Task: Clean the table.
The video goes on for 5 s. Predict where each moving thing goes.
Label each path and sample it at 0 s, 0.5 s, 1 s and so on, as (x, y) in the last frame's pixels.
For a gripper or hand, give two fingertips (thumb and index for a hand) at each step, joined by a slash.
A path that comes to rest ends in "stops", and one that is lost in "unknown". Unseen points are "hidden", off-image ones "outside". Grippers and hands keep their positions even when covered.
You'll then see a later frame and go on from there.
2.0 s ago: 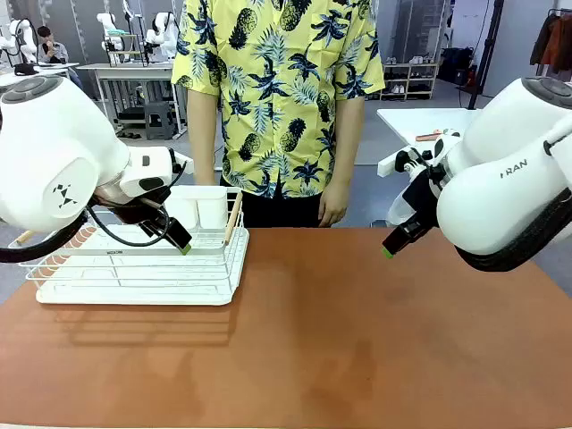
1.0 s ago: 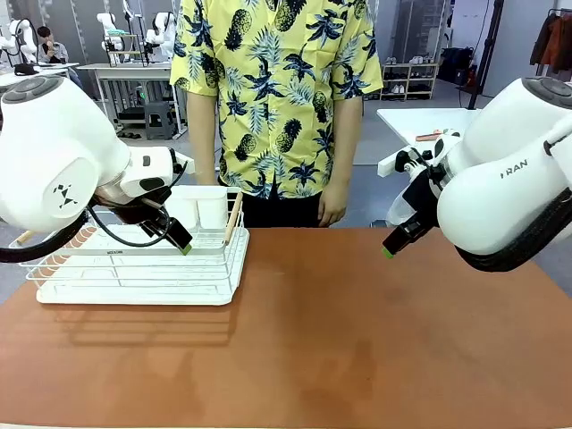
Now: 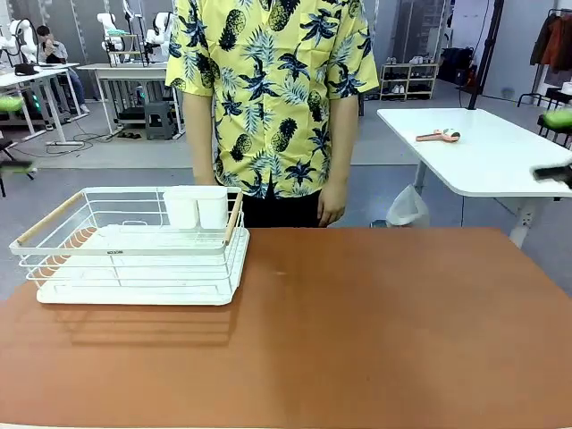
pink lint roller: (441, 136) (441, 136) (441, 136) (441, 136) (445, 134) (375, 123) (331, 145) (375, 159) (412, 173) (429, 178) (427, 177)
hand on the left: (216, 212)/(212, 223) (210, 210)/(206, 222) (248, 219)/(242, 229) (319, 202)/(312, 212) (356, 181)/(349, 189) (384, 115)/(384, 138) (312, 139)/(311, 158) (254, 188)/(250, 202) (239, 209)/(233, 221) (242, 211)/(236, 223) (233, 212)/(228, 223)
hand on the right: (319, 217)/(321, 225) (310, 206)/(312, 214) (339, 183)/(339, 191) (419, 128)/(432, 125) (429, 131)/(440, 134) (381, 113)/(382, 131) (336, 143)/(332, 154) (383, 156)/(373, 168) (420, 166)/(408, 180) (438, 169)/(425, 184) (436, 167)/(423, 182)
robot's left gripper: (26, 108)/(39, 163) outside outside stops
robot's right gripper: (528, 170)/(541, 119) outside outside outside outside outside outside outside outside (564, 201)/outside (477, 180)/(473, 128)

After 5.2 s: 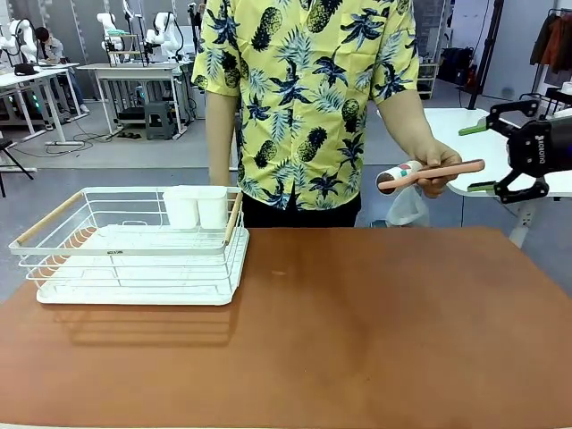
white wire dish rack: (133, 246) (133, 246) (133, 246) (133, 246) (133, 246) (133, 246) (133, 246) (133, 246) (150, 239) (192, 212) (234, 185)
hand on the left: (228, 212)/(223, 223) (227, 212)/(221, 223) (225, 212)/(220, 223) (224, 212)/(218, 223) (221, 212)/(215, 223) (217, 212)/(212, 223) (182, 214)/(175, 226) (98, 219)/(86, 234) (113, 204)/(101, 220) (144, 186)/(132, 202) (174, 168)/(164, 183)
hand on the right: (433, 165)/(420, 181) (434, 165)/(421, 181) (435, 165)/(422, 181) (430, 168)/(418, 185) (402, 188)/(396, 201) (374, 208)/(374, 217) (326, 221)/(332, 233) (250, 225)/(261, 249) (255, 231)/(260, 248) (295, 210)/(297, 229) (336, 190)/(333, 210)
robot's right gripper: (467, 186)/(460, 136) (461, 187)/(452, 139) (452, 180)/(447, 155) (448, 169)/(448, 168) (450, 174)/(448, 163) stops

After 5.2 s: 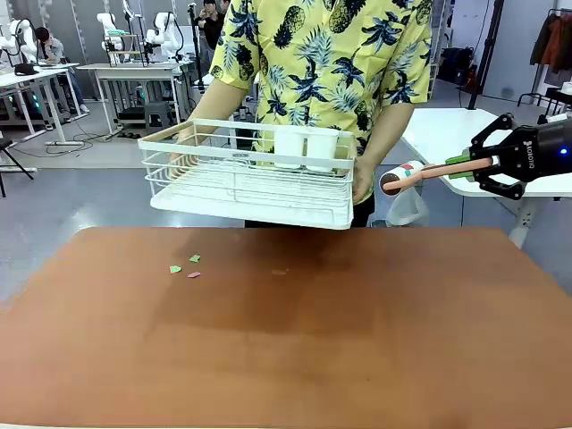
white wire dish rack: (251, 174) (288, 181) (261, 165) (259, 158) (273, 160) (287, 162) (283, 161) (279, 161) stops
pink lint roller: (430, 175) (430, 175) (430, 175) (389, 166) (327, 202) (265, 239) (264, 241) (257, 243) (245, 247) (228, 254) (186, 257)
larger green paper scrap: (175, 269) (175, 269) (175, 269) (175, 269) (175, 269) (175, 269) (175, 269) (175, 269) (175, 269) (173, 267) (160, 260)
hand on the left: (187, 161)/(176, 176) (227, 165)/(215, 180) (205, 153)/(196, 167) (202, 147)/(194, 163) (216, 150)/(208, 164) (230, 152)/(222, 165) (226, 151)/(218, 164) stops
hand on the right: (352, 181)/(348, 202) (366, 175)/(372, 200) (329, 157)/(336, 178) (323, 147)/(330, 164) (336, 150)/(343, 167) (349, 153)/(356, 170) (345, 152)/(351, 169) stops
robot's right gripper: (450, 174)/(448, 163) (450, 174)/(448, 163) (450, 174)/(448, 163) (408, 163)/(405, 153) (307, 217)/(301, 210) (282, 230)/(277, 224) (284, 232)/(278, 226) (274, 232)/(268, 226) (262, 235)/(257, 230) (247, 244)/(241, 239) (199, 251)/(194, 245)

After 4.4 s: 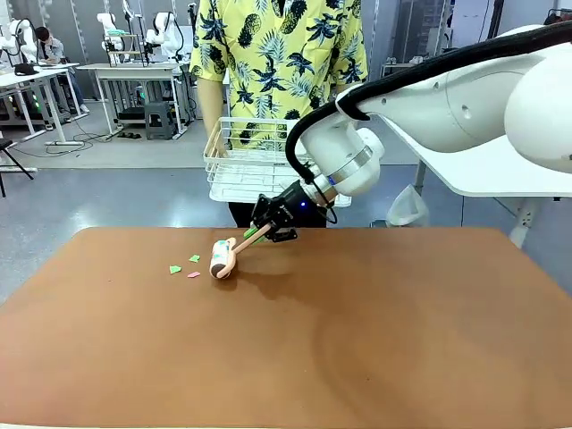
white wire dish rack: (279, 162) (278, 162) (278, 162) (281, 162) (285, 162) (287, 162) (287, 162) (292, 162) (294, 174) (287, 201) (281, 228)
pink lint roller: (236, 253) (194, 256) (162, 257) (178, 242) (286, 213) (401, 236) (424, 263) stops
larger green paper scrap: (175, 269) (163, 261) (154, 254) (157, 249) hidden (392, 241) (415, 267) stops
smaller green paper scrap: (195, 258) hidden hidden hidden hidden (374, 237) (396, 262) stops
hand on the left: (223, 152)/(215, 165) (223, 152)/(215, 165) (223, 152)/(215, 165) (224, 152)/(216, 165) (228, 152)/(220, 165) (230, 153)/(222, 165) (230, 153)/(222, 165) (234, 153)/(226, 166) (231, 164)/(222, 177) (214, 188)/(204, 202) (196, 213)/(186, 228)
hand on the right: (341, 152)/(348, 169) (341, 152)/(347, 169) (341, 152)/(347, 169) (343, 152)/(349, 169) (345, 153)/(353, 169) (346, 154)/(354, 169) (346, 154)/(354, 169) (352, 155)/(360, 170) (359, 164)/(367, 180) (363, 188)/(371, 204) (368, 212)/(376, 228)
robot's right gripper: (252, 243)/(247, 238) (209, 249)/(204, 243) (178, 252)/(172, 246) (185, 235)/(180, 229) (313, 192)/(305, 187) (431, 215)/(420, 213) (439, 239)/(428, 238) (442, 235)/(431, 234) stops

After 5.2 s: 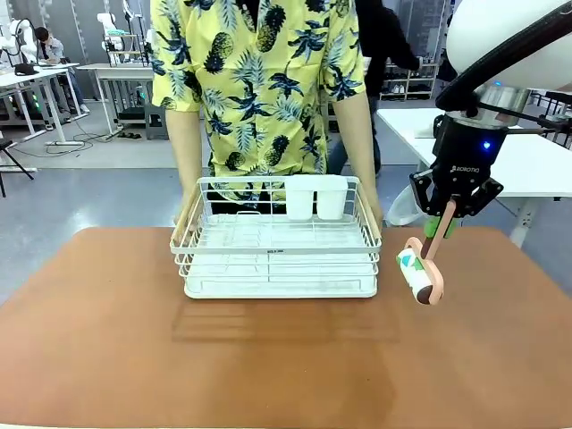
pink lint roller: (425, 260) (425, 260) (425, 260) (437, 241) (452, 218) (453, 228) (450, 246) (448, 262) (450, 272) (451, 281) (451, 281)
larger green paper scrap: (417, 265) (417, 265) (417, 265) (432, 252) (451, 236) (452, 244) (449, 258) (446, 269) stops
hand on the left: (189, 223)/(179, 238) (208, 218)/(200, 231) (227, 214)/(222, 224) (212, 211)/(208, 220) (189, 208)/(185, 216) (200, 208)/(196, 216) (220, 209)/(216, 218) (237, 209)/(233, 219) stops
hand on the right: (370, 222)/(378, 238) (371, 220)/(377, 233) (372, 218)/(376, 229) (345, 213)/(348, 224) (311, 207)/(314, 218) (315, 207)/(317, 218) (327, 208)/(329, 220) (336, 209)/(338, 221) stops
robot's right gripper: (442, 235)/(431, 234) (442, 235)/(431, 234) (442, 235)/(431, 234) (448, 232)/(436, 230) (477, 204)/(467, 198) (468, 227)/(463, 219) (463, 254)/(459, 246) (465, 270)/(451, 236) (475, 276)/(457, 242) (485, 268)/(463, 233) (486, 270)/(463, 235)

